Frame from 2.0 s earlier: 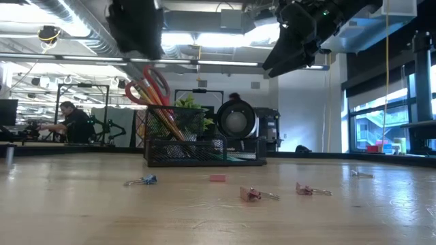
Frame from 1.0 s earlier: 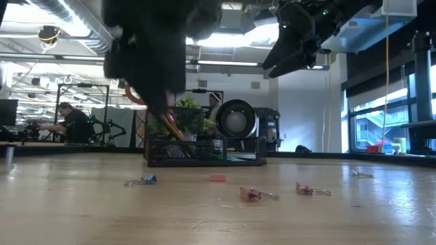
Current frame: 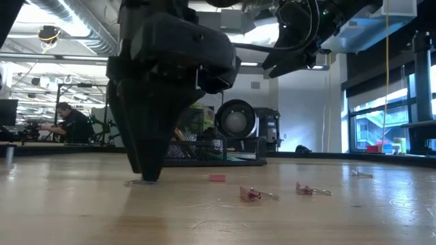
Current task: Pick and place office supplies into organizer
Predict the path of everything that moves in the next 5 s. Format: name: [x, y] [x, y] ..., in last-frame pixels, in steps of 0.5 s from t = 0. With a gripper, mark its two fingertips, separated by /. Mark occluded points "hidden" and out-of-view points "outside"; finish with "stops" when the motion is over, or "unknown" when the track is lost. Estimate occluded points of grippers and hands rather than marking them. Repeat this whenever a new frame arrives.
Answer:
blue binder clip: [142, 180] [142, 180] [142, 180] [150, 163] [164, 145] [170, 136] hidden hidden hidden hidden hidden
robot's left gripper: [141, 173]/[150, 179] [143, 196]/[154, 205] [141, 197]/[148, 203] [152, 182]/[154, 185] [168, 147]/[169, 149] [177, 129]/[178, 131] [184, 125]/[185, 127] [182, 127]/[184, 131] [188, 105]/[187, 107] [193, 59]/[175, 57] [217, 89]/[188, 93]
robot's right gripper: [262, 69]/[269, 77] [263, 69]/[269, 77] [263, 69]/[269, 77] [263, 69]/[269, 77] [263, 69]/[269, 76] [263, 69]/[269, 76] [262, 69]/[269, 77] [263, 69]/[269, 77] [263, 69]/[269, 77] [263, 69]/[270, 77] [273, 82]/[284, 92]

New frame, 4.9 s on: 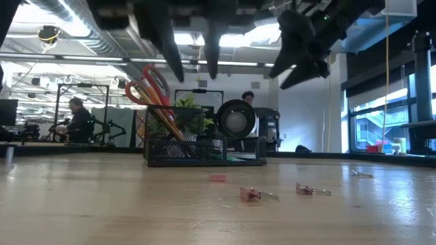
pink eraser: [217, 178] [217, 178] [217, 178] [217, 178] [217, 178] [213, 178] [211, 173] [197, 138] [193, 125] hidden hidden
robot's left gripper: [212, 78]/[185, 81] [231, 137]/[200, 142] [236, 146]/[207, 150] [232, 172]/[204, 175] [223, 189]/[194, 191] [210, 193]/[194, 194] [217, 174]/[206, 175] [204, 126]/[197, 126] [194, 125]/[189, 125] [196, 125]/[187, 126] [184, 124]/[174, 120]
robot's right gripper: [268, 76]/[279, 87] [276, 86]/[289, 96] [277, 86]/[290, 97] stops

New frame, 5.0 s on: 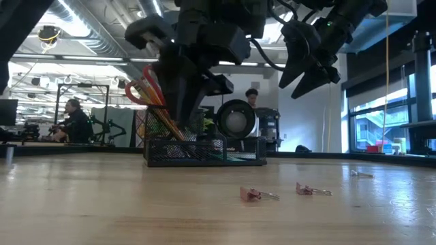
pink binder clip: [257, 195] [257, 195] [257, 195] [257, 195] [257, 195] [257, 195] [257, 195] [257, 195] [257, 195] [257, 195] [243, 156]
robot's left gripper: [184, 124]/[174, 120] [177, 122]/[165, 111] [238, 106]/[236, 99] [251, 80]/[256, 67] [275, 107]/[290, 95] [250, 153]/[263, 156] [239, 196]/[252, 208] [239, 197]/[253, 209] [246, 198]/[255, 206] [248, 200]/[254, 205] [232, 177]/[236, 179]
robot's right gripper: [280, 88]/[292, 98] [281, 89]/[292, 98] [314, 104]/[323, 108] [298, 59]/[308, 73] [301, 60]/[309, 74] [305, 64]/[311, 76] stops

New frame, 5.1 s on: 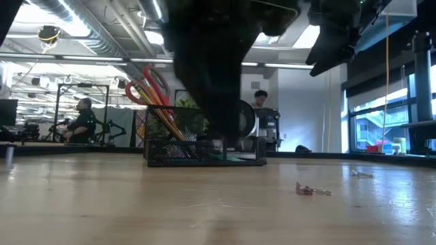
pink binder clip: [238, 143] [200, 118] [197, 125] [183, 139] hidden hidden hidden hidden hidden hidden hidden
robot's left gripper: [228, 146]/[231, 146] [197, 117]/[197, 119] [192, 122]/[194, 125] [181, 133]/[182, 136] [175, 141]/[176, 145] [183, 133]/[185, 137] [238, 102]/[237, 99] [285, 99]/[291, 92] [300, 154]/[313, 158] [299, 188]/[311, 199] [301, 191]/[316, 202]

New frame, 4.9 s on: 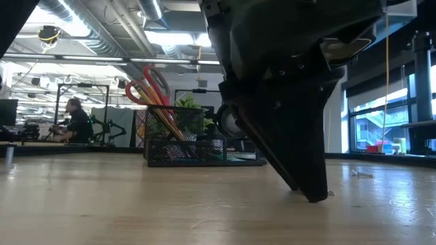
pink binder clip: [314, 191] [316, 192] [282, 170] [223, 131] [184, 117] [176, 135] [174, 147] hidden hidden hidden hidden
robot's left gripper: [301, 191]/[316, 202] [303, 192]/[314, 201] [305, 195]/[309, 198] [206, 115]/[205, 116] [188, 110]/[185, 112] [180, 134]/[178, 136] [178, 138]/[174, 142] [182, 112]/[180, 115] outside outside outside
robot's right gripper: [308, 67]/[313, 78] [308, 67]/[313, 78] [308, 67]/[313, 78] [308, 67]/[313, 77] [307, 66]/[312, 77] [307, 66]/[312, 77] [307, 67]/[312, 77] [307, 67]/[312, 77] [322, 62]/[324, 79] [323, 61]/[329, 81] [298, 96]/[312, 110]

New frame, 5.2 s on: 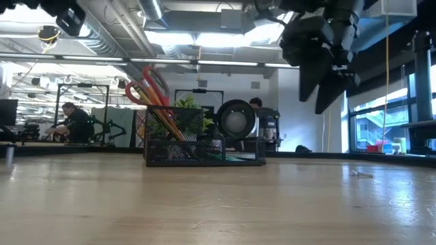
robot's left gripper: outside outside [89, 9]/outside [89, 9]/outside [89, 9]/outside [89, 10]/[82, 1] [89, 10]/[82, 0] [89, 10]/[82, 1] [89, 11]/[82, 2] [89, 11]/[82, 3] [89, 15]/[82, 6]
robot's right gripper: [300, 100]/[314, 113] [329, 120]/[341, 127] [347, 160]/[355, 157] [349, 166]/[354, 163] [347, 166]/[352, 163] [346, 173]/[351, 169] [355, 181]/[358, 177] [357, 181]/[358, 178] [356, 180]/[356, 179] [311, 142]/[313, 143] [181, 57]/[186, 62]

